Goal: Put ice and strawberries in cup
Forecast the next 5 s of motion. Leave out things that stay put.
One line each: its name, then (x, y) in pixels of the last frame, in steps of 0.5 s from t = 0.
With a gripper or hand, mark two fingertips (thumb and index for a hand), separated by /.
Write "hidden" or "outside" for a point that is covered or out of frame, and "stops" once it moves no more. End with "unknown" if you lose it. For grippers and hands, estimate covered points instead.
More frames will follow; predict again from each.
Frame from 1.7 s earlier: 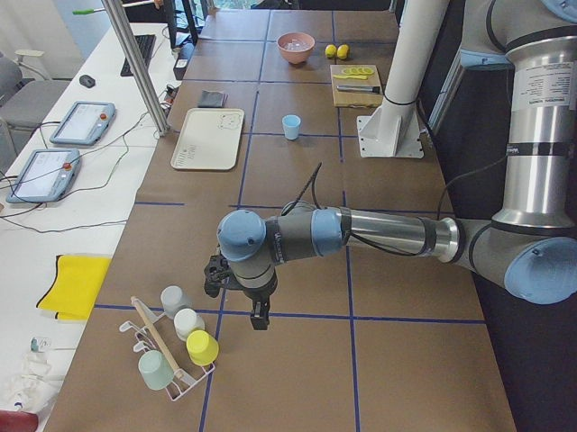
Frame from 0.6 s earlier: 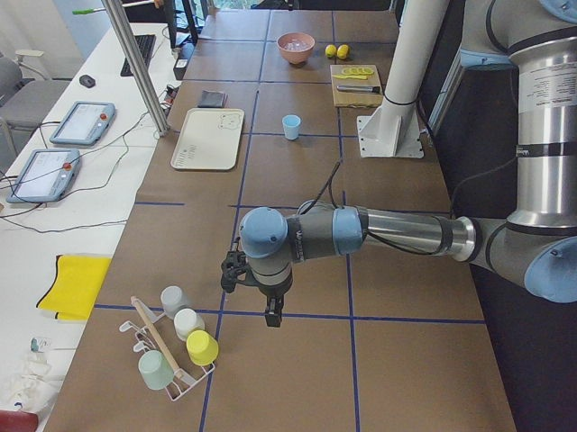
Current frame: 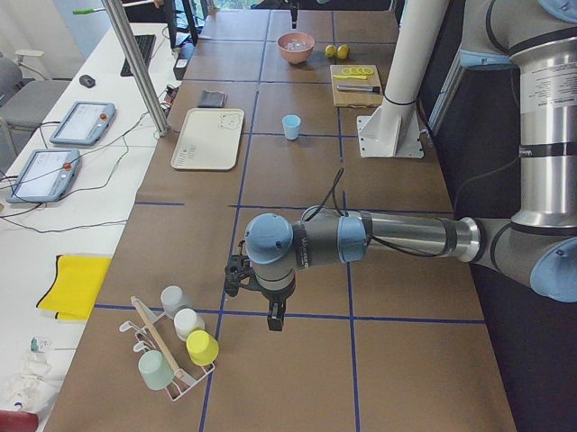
right gripper: (294, 28)/(294, 23) (296, 40)/(296, 35) (298, 45)/(298, 41) (298, 48)/(298, 43) (298, 50)/(298, 44) (298, 50)/(298, 44) (298, 50)/(298, 45) (297, 50)/(297, 45) (296, 49)/(296, 45) (296, 45)/(296, 41) (295, 41)/(295, 37)

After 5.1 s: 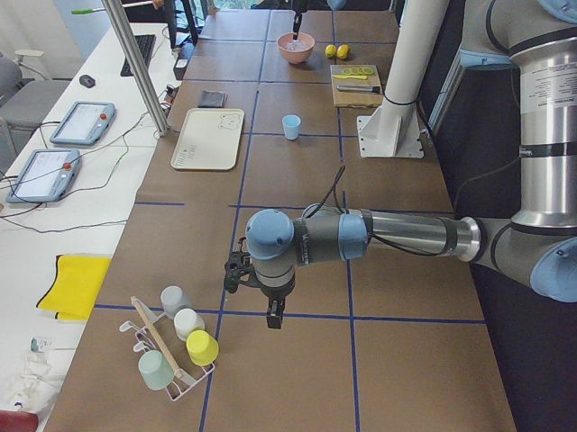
ice cube: (295, 38) (291, 56) (288, 84) (288, 107) hidden hidden hidden hidden hidden hidden hidden
right gripper: (295, 40)/(295, 36) (291, 58)/(291, 54) (288, 87)/(288, 82) (288, 110)/(288, 105) (288, 120)/(290, 115) (286, 115)/(290, 110) (277, 89)/(285, 85) (276, 64)/(283, 59) (280, 46)/(284, 42) (284, 41)/(287, 38) (286, 43)/(288, 40)
hand on the right: (154, 3)/(157, 8) (141, 2)/(144, 6) (138, 1)/(140, 5) (139, 3)/(142, 7) stops

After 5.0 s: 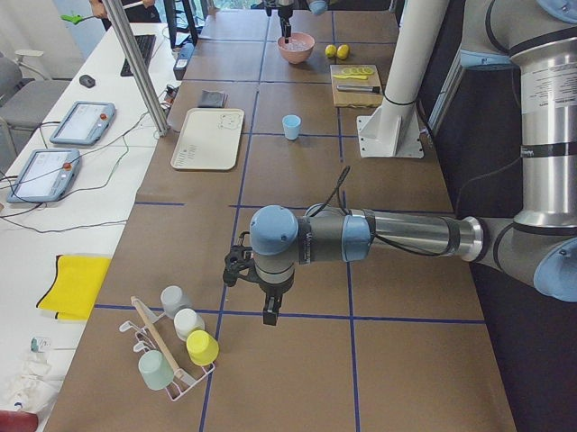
ice cube: (291, 47) (291, 47) (291, 47) (291, 47) (291, 47) (290, 45) (287, 41) (285, 48) (285, 77) (287, 98) (289, 114)
right gripper: (286, 43)/(288, 40) (287, 45)/(289, 41) (289, 47)/(290, 43) (290, 49)/(291, 44) (291, 49)/(291, 45) (290, 47)/(290, 43) (287, 43)/(287, 39) (285, 50)/(286, 46) (285, 80)/(286, 75) (287, 101)/(288, 96) (289, 117)/(290, 112)

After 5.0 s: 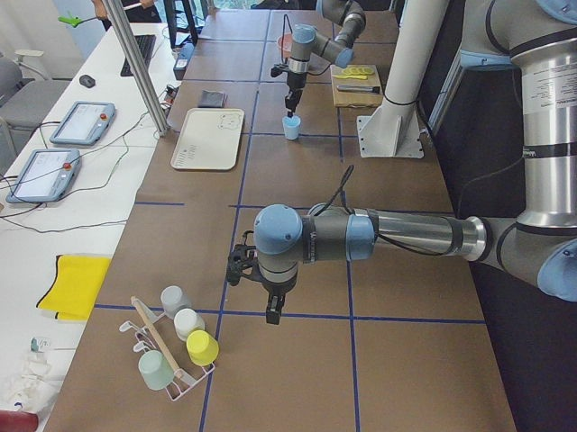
left gripper: (272, 323)/(275, 302) (273, 323)/(275, 302) (273, 323)/(275, 302) (274, 322)/(276, 301) (275, 321)/(277, 300) (275, 320)/(277, 300) (275, 320)/(277, 300) (274, 317)/(276, 297) (274, 313)/(277, 294) (277, 310)/(280, 290) (280, 306)/(283, 286)
right gripper: (289, 117)/(290, 112) (289, 118)/(290, 114) (288, 111)/(289, 106) (283, 86)/(286, 82) (278, 61)/(284, 57) (278, 48)/(286, 45) (280, 38)/(289, 34) (282, 38)/(291, 34) (283, 39)/(293, 34) stops

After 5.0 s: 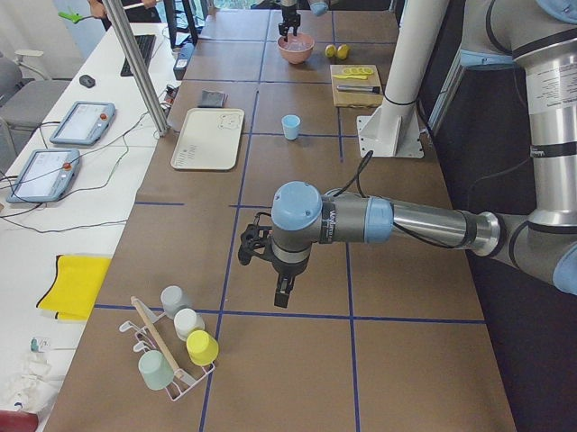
ice cube: (295, 43) (295, 43) (295, 43) (295, 43) (294, 42) (293, 41) (290, 41) (282, 41) (286, 63) (292, 93) (296, 115)
right gripper: (286, 42)/(296, 37) (288, 43)/(298, 38) (289, 44)/(299, 38) (290, 44)/(299, 39) (291, 43)/(298, 39) (291, 43)/(297, 39) (288, 42)/(292, 40) (280, 42)/(285, 40) (284, 65)/(288, 63) (291, 95)/(295, 93) (295, 117)/(299, 114)

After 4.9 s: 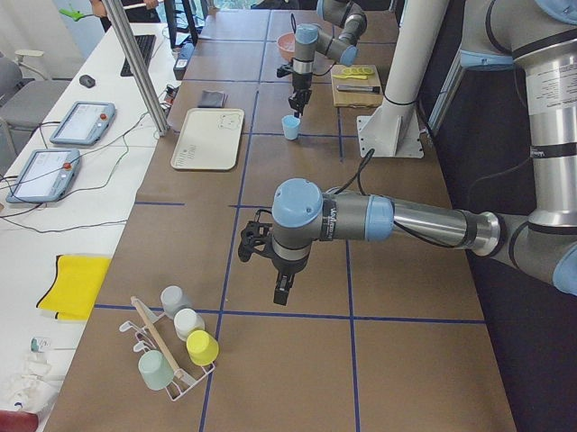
left gripper: (279, 304)/(282, 284) (281, 305)/(283, 285) (281, 305)/(283, 286) (281, 306)/(283, 286) (279, 296)/(281, 277) (274, 272)/(276, 255) (274, 264)/(276, 248) (276, 264)/(278, 247) (279, 263)/(280, 246) (282, 262)/(283, 245) (286, 260)/(287, 245)
right gripper: (296, 117)/(300, 114) (292, 118)/(296, 115) (288, 110)/(295, 107) (284, 98)/(294, 92) (282, 77)/(292, 71) (282, 44)/(289, 37) (283, 33)/(287, 26) (283, 29)/(287, 22) stops

